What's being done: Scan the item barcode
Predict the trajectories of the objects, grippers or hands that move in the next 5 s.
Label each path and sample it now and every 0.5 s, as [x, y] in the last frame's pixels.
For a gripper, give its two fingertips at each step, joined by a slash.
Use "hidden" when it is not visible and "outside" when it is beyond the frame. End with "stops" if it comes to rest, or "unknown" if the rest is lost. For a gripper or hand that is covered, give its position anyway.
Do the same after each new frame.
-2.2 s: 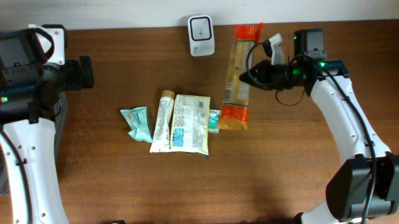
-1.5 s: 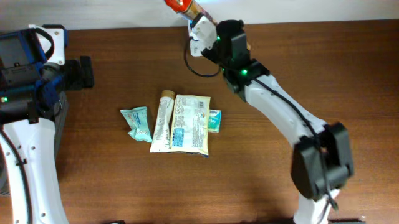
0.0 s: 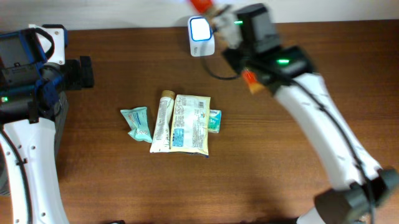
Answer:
orange spaghetti packet: [227, 44] [305, 98] [304, 105] stops
small green tissue pack: [213, 121] [213, 121] [213, 121] [213, 121] [213, 121] [230, 119] [232, 117] [241, 120] [248, 123] [248, 119] [249, 116]
robot's right gripper: [238, 42]/[238, 42] [303, 85]/[303, 85] [265, 79]/[282, 81] [215, 119]/[221, 120] [214, 123]/[219, 125] [229, 124]/[229, 124] [236, 116]/[236, 116] [252, 109]/[252, 109] [236, 109]/[253, 103] [244, 124]/[251, 122] [252, 110]/[252, 110]

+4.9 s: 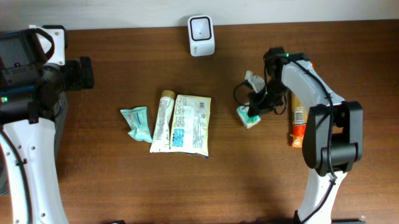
small green tissue pack: [248, 116] [253, 113] [257, 111] [249, 118] hidden hidden hidden [248, 115] [247, 116] [242, 116] [232, 123]
robot's right gripper: [250, 113]/[250, 113] [262, 102]/[262, 102] [261, 107]/[263, 106] [238, 121]/[246, 116] [251, 101]/[251, 101] [254, 111]/[256, 110] [232, 118]/[245, 109] [245, 90]/[258, 88] [248, 116]/[248, 116] [229, 120]/[239, 115] [230, 125]/[239, 125]

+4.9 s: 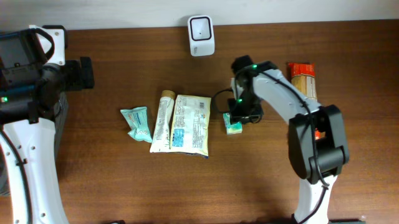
small green tissue pack: [233, 123] [230, 123] [222, 100] [214, 69] [212, 70] [206, 81] [206, 20] [206, 20] hidden hidden [277, 109]
robot's right gripper: [230, 122]/[239, 122] [232, 130]/[232, 130] [220, 108]/[220, 108] [210, 79]/[210, 79] [212, 77]/[212, 77] [224, 78]/[225, 78] [212, 20]/[213, 20] [214, 22]/[214, 22] [215, 28]/[216, 28] [257, 78]/[257, 78] [278, 115]/[291, 115]

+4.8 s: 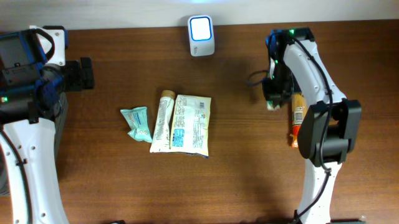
small green tissue pack: [273, 100] [283, 123] hidden [283, 123] stops
pale yellow printed pouch: [190, 125] [190, 125] [190, 125] [190, 125] [193, 126] [203, 120] [218, 110] [216, 111] [218, 110] [218, 110] [206, 110]
robot's right gripper: [276, 106]/[276, 106] [255, 89]/[267, 91] [196, 110]/[216, 110] [169, 122]/[169, 122] [173, 129]/[173, 129] [214, 117]/[225, 116] [198, 108]/[203, 107] [197, 116]/[204, 115] [235, 81]/[255, 83] [226, 109]/[240, 111] [215, 114]/[215, 114]

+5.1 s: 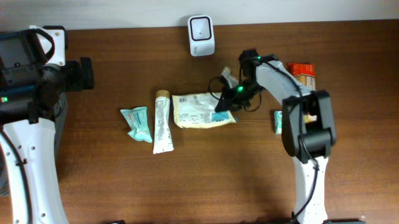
pale yellow printed pouch: [204, 110] [209, 75] [222, 59] [234, 44] [226, 11] [215, 16] [221, 22] [258, 49] [298, 84] [287, 95] [287, 95]
robot's right gripper: [215, 109]/[216, 109] [225, 75]/[225, 75] [245, 77]/[245, 77] [248, 45]/[248, 45] [233, 4]/[233, 4] [220, 11]/[220, 11] [220, 10]/[220, 10] [285, 41]/[286, 41] [314, 90]/[328, 97] [267, 60]/[292, 66] [162, 113]/[182, 111]

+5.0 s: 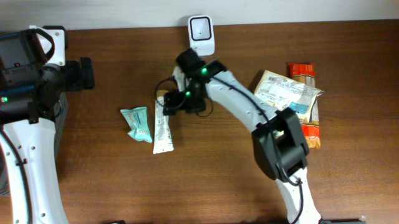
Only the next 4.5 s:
small green tissue pack: [282, 124] [282, 124] [282, 124] [282, 124] [282, 124] [282, 124] [282, 124] [282, 124] [282, 124] [292, 126]
white tube with gold cap: [163, 123] [165, 124] [181, 103] [202, 68] [211, 36] [215, 22] [216, 26] [221, 35] [243, 82] [267, 110]
robot's right gripper: [162, 113]/[182, 111] [163, 133]/[171, 133] [188, 95]/[188, 95] [203, 76]/[203, 76] [210, 48]/[211, 48] [224, 34]/[224, 34] [225, 30]/[225, 30] [226, 39]/[226, 39] [243, 101]/[243, 101] [273, 119]/[274, 119]

